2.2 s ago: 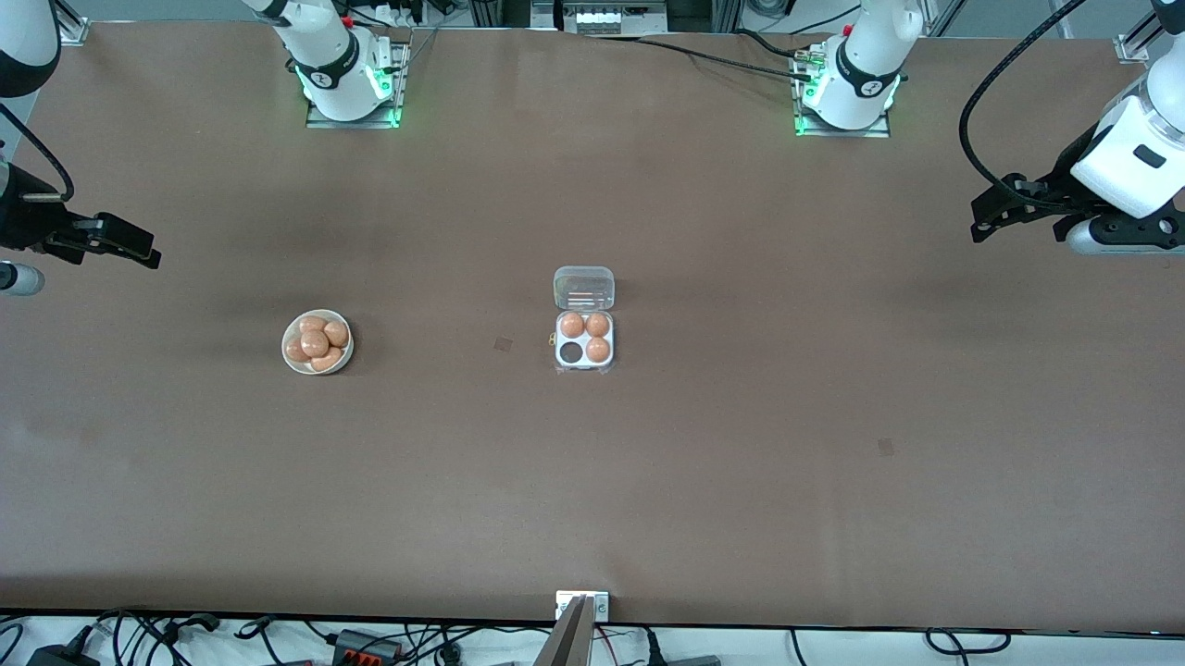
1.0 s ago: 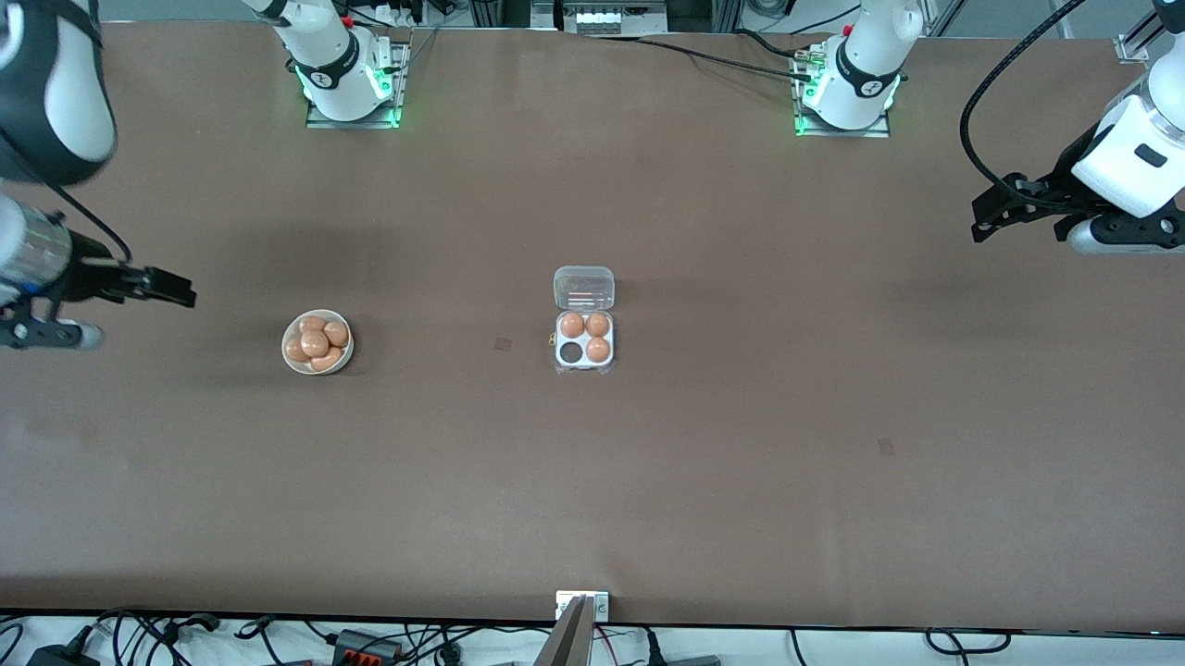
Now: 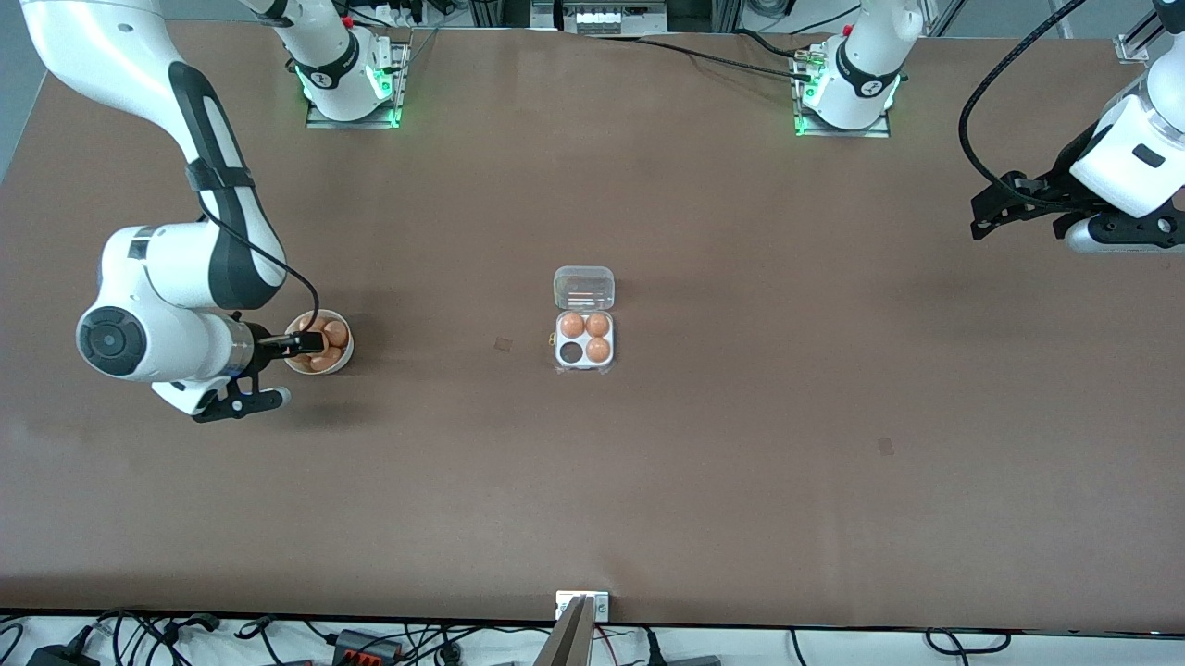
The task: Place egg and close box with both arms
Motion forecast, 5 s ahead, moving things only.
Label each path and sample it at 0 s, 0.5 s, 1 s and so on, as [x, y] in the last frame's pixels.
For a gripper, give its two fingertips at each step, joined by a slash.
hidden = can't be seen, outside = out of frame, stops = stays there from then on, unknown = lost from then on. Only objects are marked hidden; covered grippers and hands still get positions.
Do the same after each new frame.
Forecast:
brown egg: [315, 344] [315, 344] [315, 344] [317, 344] [324, 345] [331, 346] [406, 361] [470, 359] [528, 350] [572, 343] [571, 347]
robot's right gripper: [263, 356]/[315, 346] [290, 347]/[338, 333] [294, 346]/[340, 333] [302, 345]/[334, 336] [307, 344]/[331, 337] [310, 356]/[334, 348] [380, 364]/[404, 353] [488, 370]/[512, 359] [540, 367]/[564, 358] [555, 355]/[578, 346] [558, 352]/[581, 343]

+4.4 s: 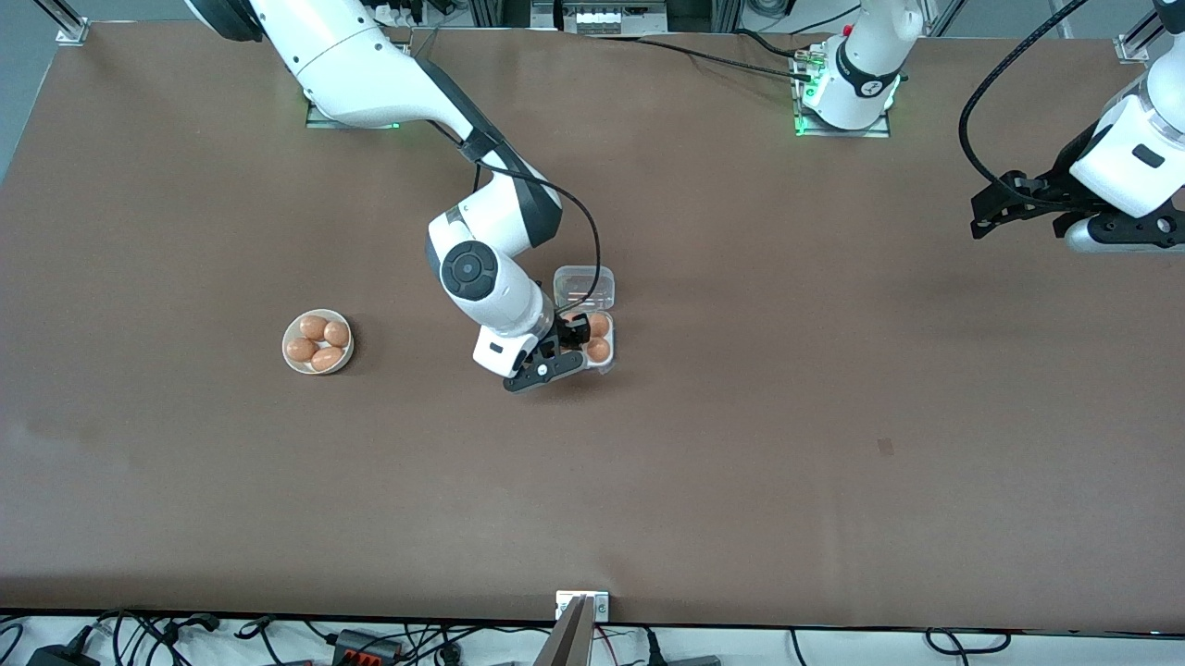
clear plastic egg box lid: [583, 287] [583, 287] [583, 287] [583, 287] [583, 287] [583, 287] [583, 287] [583, 287] [583, 287] [583, 292] [583, 333]
robot's left gripper: [976, 231]/[1053, 231] [976, 231]/[1053, 231] [977, 231]/[1054, 231] [957, 219]/[1032, 220] [935, 219]/[1007, 221] [828, 200]/[848, 204] [686, 192]/[687, 192] [620, 193]/[621, 193] [602, 234]/[602, 234] [585, 284]/[585, 284] [582, 311]/[584, 311]
robot's right gripper: [553, 357]/[576, 348] [557, 353]/[580, 344] [544, 357]/[586, 342] [514, 364]/[563, 349] [359, 372]/[417, 372] [258, 360]/[320, 366] [191, 362]/[251, 375] [101, 329]/[160, 345] [75, 296]/[143, 304] [94, 272]/[160, 278] [77, 273]/[146, 277]

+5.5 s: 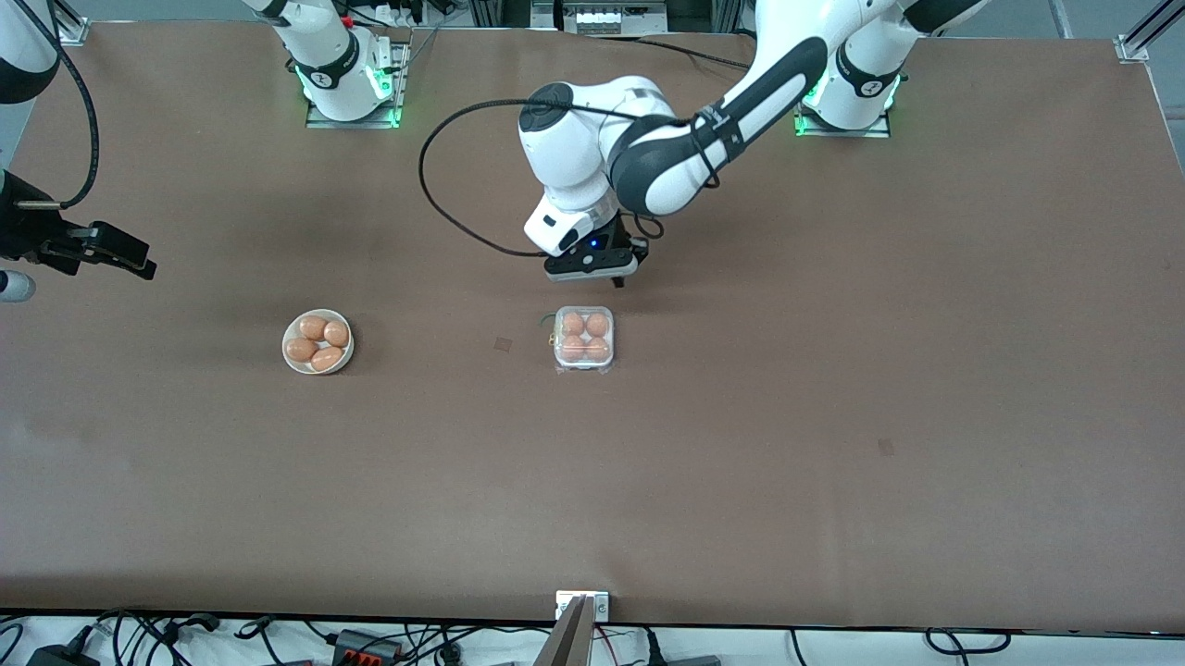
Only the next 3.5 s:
robot's left gripper: [618, 283]/[619, 283] [679, 263]/[681, 263] [732, 269]/[735, 270] [780, 284]/[790, 288] [814, 296]/[867, 311] [887, 299]/[957, 309] [943, 286]/[1015, 286] [970, 264]/[1042, 266]

